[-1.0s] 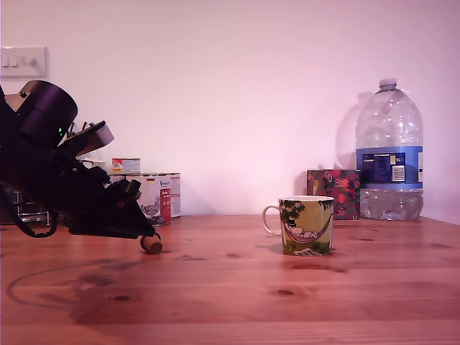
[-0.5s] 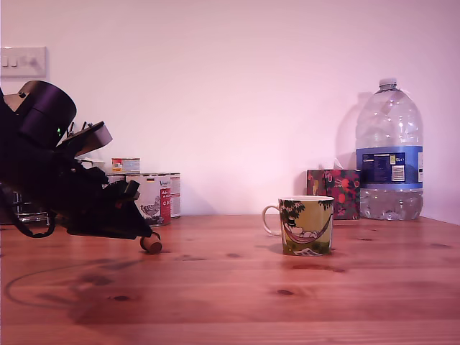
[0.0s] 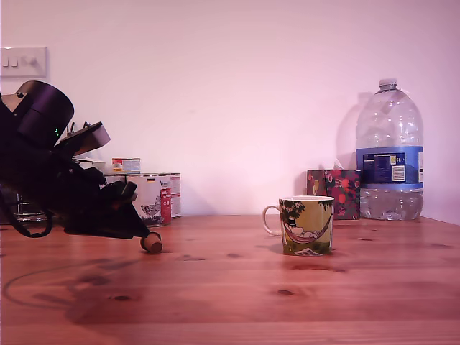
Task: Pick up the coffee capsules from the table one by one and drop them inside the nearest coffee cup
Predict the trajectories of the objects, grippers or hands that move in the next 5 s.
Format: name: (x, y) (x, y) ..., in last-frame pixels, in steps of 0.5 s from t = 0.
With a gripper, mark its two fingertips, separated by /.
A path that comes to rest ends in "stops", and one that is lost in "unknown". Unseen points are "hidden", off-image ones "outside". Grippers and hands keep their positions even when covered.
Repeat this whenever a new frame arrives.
brown coffee capsule: (151, 243) (151, 243) (151, 243) (151, 243) (151, 243) hidden (161, 226) (171, 190) (191, 158) (231, 140) (261, 144)
gripper: (134, 237)/(147, 235) (122, 215)/(145, 220) (128, 223)/(149, 228) (141, 229)/(161, 234) (154, 246)/(173, 251) (157, 250)/(168, 253) (158, 248)/(167, 251) (165, 176)/(174, 176) (195, 152)/(204, 149) (237, 146)/(249, 144) (265, 104)/(277, 101)

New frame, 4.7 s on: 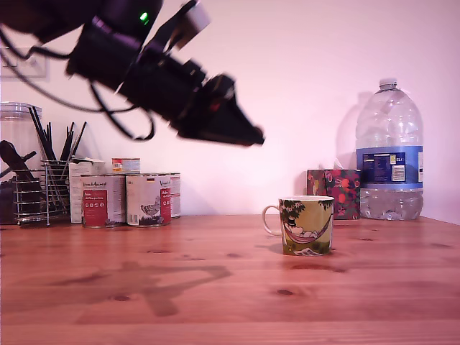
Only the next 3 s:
brown coffee capsule: (252, 136) (267, 149) (283, 162) (298, 175) (301, 175) hidden hidden
gripper: (249, 140)/(261, 138) (274, 127)/(287, 125) (293, 145)/(305, 143) (302, 181)/(315, 179) (300, 182)/(316, 180) (296, 183)/(319, 180) (296, 168)/(297, 168)

